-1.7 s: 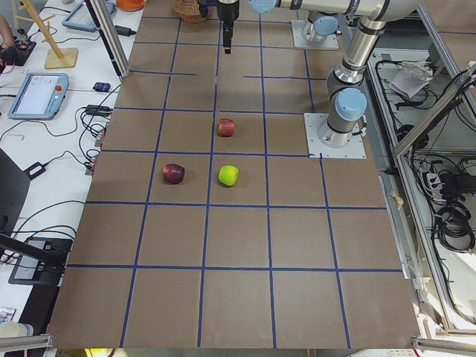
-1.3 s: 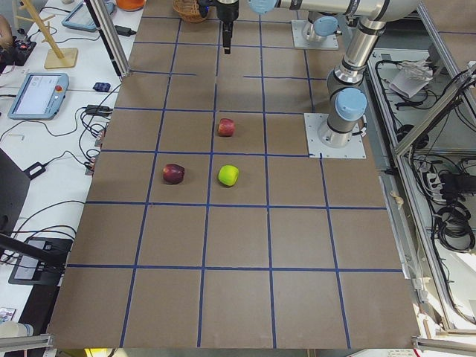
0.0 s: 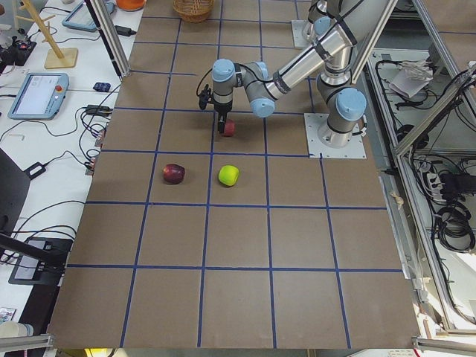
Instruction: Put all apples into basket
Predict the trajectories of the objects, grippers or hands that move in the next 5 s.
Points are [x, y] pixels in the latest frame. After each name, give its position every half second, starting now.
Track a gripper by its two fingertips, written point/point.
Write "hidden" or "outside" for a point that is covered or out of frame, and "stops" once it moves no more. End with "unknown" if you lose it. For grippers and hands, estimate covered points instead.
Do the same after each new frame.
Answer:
light red apple: [226, 127] [221, 112] [215, 96] [213, 78] [214, 70] [215, 71] [215, 71] [215, 71] [215, 71] [215, 71] hidden
green apple: [228, 176] [228, 176] [228, 176] [228, 176] [228, 176] [228, 176] [228, 176] [228, 176] [228, 176] [225, 167] [217, 146]
robot's left gripper: [222, 131]/[224, 116] [224, 137]/[226, 122] [218, 123]/[218, 111] [213, 81]/[209, 69] [216, 77]/[212, 65] [211, 73]/[207, 59] [209, 91]/[211, 76] [211, 135]/[220, 117] [217, 172]/[225, 154] [224, 184]/[232, 167] [227, 185]/[234, 170]
robot's right gripper: outside outside outside outside outside outside [220, 21]/[221, 10] [222, 47]/[218, 37] [222, 67]/[216, 57] [223, 73]/[217, 64] [223, 78]/[217, 68]

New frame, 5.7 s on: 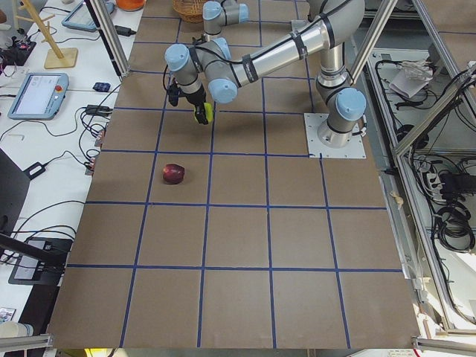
green apple: [204, 113] [205, 85] [207, 66] [214, 69] stops
dark red apple: [173, 174] [173, 174] [173, 174] [173, 174] [173, 174] [173, 174] [173, 174] [173, 172] [173, 170] [173, 167] [190, 134]
robot's left gripper: [207, 126]/[207, 111] [209, 92]/[206, 79] [213, 73]/[208, 61] [217, 76]/[212, 64] [204, 72]/[198, 58] [178, 108]/[179, 91] [165, 159]/[172, 142] [169, 182]/[176, 163] [170, 186]/[177, 168] [169, 180]/[174, 164] [188, 151]/[190, 135]
robot's right gripper: [218, 78]/[214, 70] [213, 66]/[209, 58] [199, 25]/[199, 17] outside outside outside outside outside outside [205, 28]/[200, 20] [216, 52]/[207, 45]

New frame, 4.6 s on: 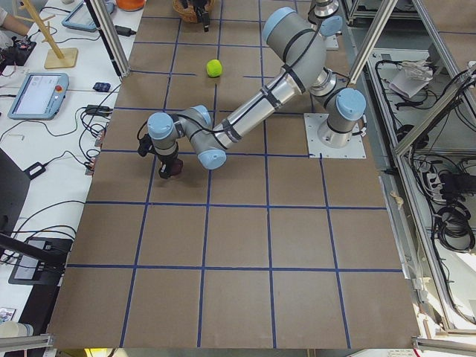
green apple: [214, 68] [214, 68] [213, 67] [209, 60] [205, 53] hidden hidden hidden hidden [196, 1] [196, 1]
dark red apple: [173, 167] [194, 126] [211, 93] [218, 79] [224, 66] [223, 67] [222, 69] stops
robot's left gripper: [169, 176]/[175, 160] [194, 143]/[195, 128] [216, 96]/[211, 83] [223, 80]/[217, 69] [228, 74]/[221, 63] [229, 75]/[223, 64] [223, 79]/[217, 68] [218, 72]/[212, 58] [225, 52]/[222, 38] [227, 52]/[230, 36] [228, 57]/[230, 43]
robot's right gripper: [207, 34]/[201, 26] [217, 55]/[208, 48] [216, 69]/[208, 62] [215, 75]/[208, 68] [209, 64]/[203, 57] [196, 27]/[193, 19] [191, 1]/outside [194, 3]/outside [195, 3]/outside outside [198, 13]/[195, 3]

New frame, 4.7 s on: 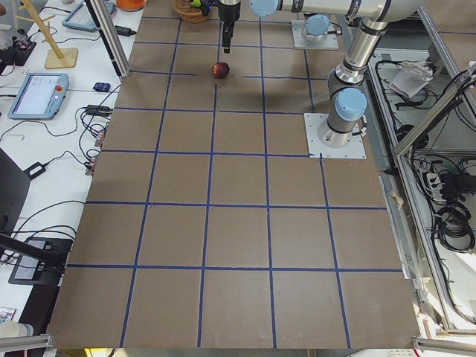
dark red apple: [220, 70] [220, 70] [220, 70] [220, 70] [220, 70] [220, 70] [215, 59] [204, 40] [196, 23] [193, 14] [191, 7]
robot's right gripper: [192, 4]/outside [205, 23]/[201, 14] [216, 40]/[209, 31] [222, 56]/[214, 47] [224, 69]/[216, 60] [226, 75]/[218, 67] [224, 78]/[217, 71] [216, 68]/[209, 61] [193, 25]/[192, 18] [186, 3]/outside [189, 4]/outside

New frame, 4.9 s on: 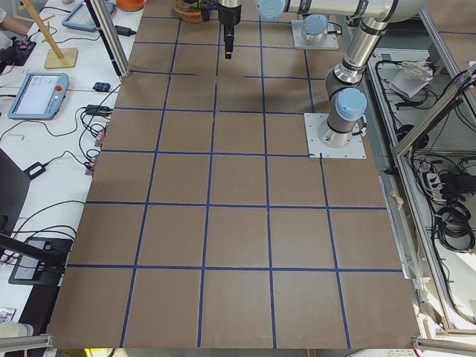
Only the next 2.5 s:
robot's right gripper: [188, 4]/outside [191, 6]/outside [190, 5]/outside outside outside outside

